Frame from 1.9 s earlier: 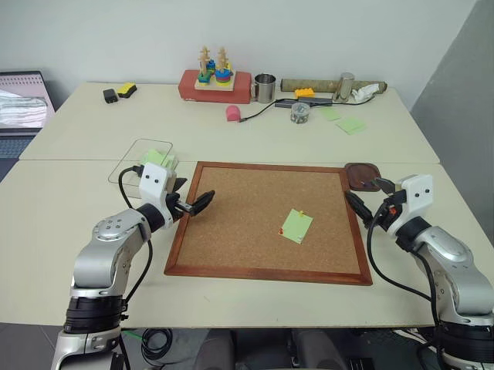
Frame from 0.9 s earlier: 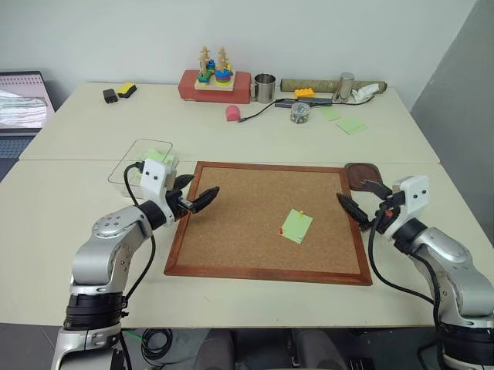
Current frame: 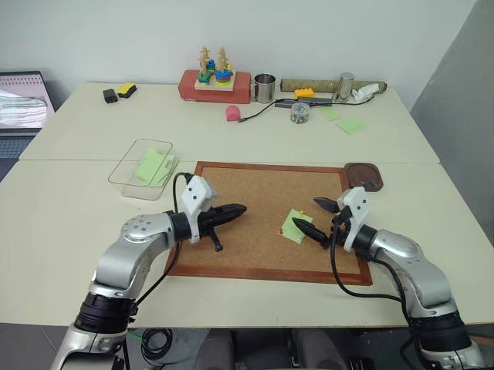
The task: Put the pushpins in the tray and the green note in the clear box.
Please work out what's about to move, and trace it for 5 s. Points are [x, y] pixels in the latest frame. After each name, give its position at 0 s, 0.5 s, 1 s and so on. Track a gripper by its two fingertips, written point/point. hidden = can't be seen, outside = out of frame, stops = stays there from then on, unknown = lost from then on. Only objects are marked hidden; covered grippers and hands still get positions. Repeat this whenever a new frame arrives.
yellow pushpin: [301, 214] [301, 214] [301, 214] hidden hidden hidden hidden hidden [360, 172] stops
left gripper: [244, 206]/[247, 208] [251, 223]/[252, 225] [252, 226]/[253, 229] [252, 226]/[253, 229] [252, 226]/[252, 229] stops
right gripper: [293, 218]/[313, 199] [287, 218]/[308, 199] [292, 215]/[302, 206] [295, 211]/[298, 208] [301, 192]/[303, 190] [350, 179]/[352, 177] [355, 170]/[359, 168] [344, 165]/[365, 157] [297, 228]/[313, 206] [283, 247]/[295, 225] [283, 238]/[290, 224]

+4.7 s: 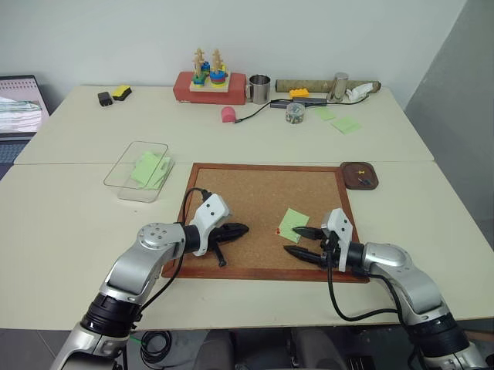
white pushpin: [296, 238] hidden hidden hidden [346, 174] stops
right gripper: [283, 247]/[292, 229] [284, 232]/[289, 221] [284, 217]/[286, 214] [319, 185]/[322, 182] [349, 169]/[355, 166] [341, 172]/[364, 161] [299, 215]/[316, 191] [275, 235]/[290, 208] [267, 243]/[280, 218] [267, 239]/[275, 224] [272, 231]/[273, 228]

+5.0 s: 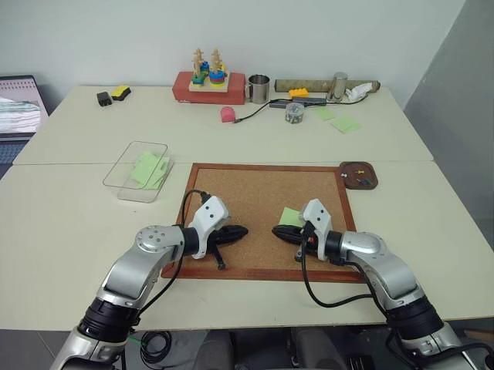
green paper note: [292, 224] [293, 217] [293, 210] [278, 202] [271, 199] [270, 197] [263, 198] [257, 187] [273, 186] [286, 189] [250, 173]
left gripper: [247, 229]/[248, 232] [247, 212]/[253, 216] [248, 194]/[258, 200] [260, 196]/[276, 201] [269, 200]/[283, 204] [277, 202]/[281, 203] [269, 203]/[272, 205] [264, 187]/[266, 190] [282, 186]/[283, 187] [295, 190]/[296, 191] [258, 174]/[260, 176]
right gripper: [272, 231]/[273, 228] [274, 230]/[275, 226] [277, 228]/[277, 224] [264, 229]/[264, 224] [257, 228]/[257, 223] [255, 227]/[255, 223] [258, 221]/[257, 217] [294, 170]/[296, 167] [327, 164]/[333, 161] [347, 167]/[358, 163] [333, 169]/[352, 158]

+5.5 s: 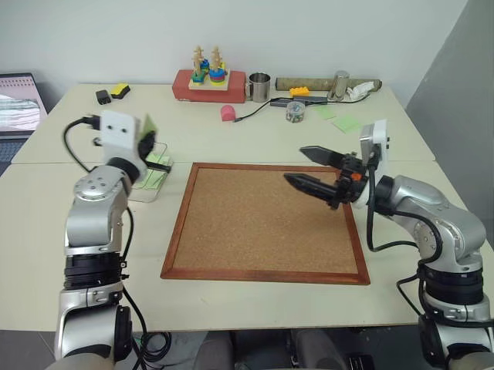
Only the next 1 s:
green paper note: [146, 133] [150, 164] [152, 166]
left gripper: [151, 133]/[154, 133] [125, 153]/[137, 153] [113, 149]/[150, 150]
right gripper: [283, 175]/[299, 150] [268, 177]/[283, 150] [282, 176]/[298, 149]

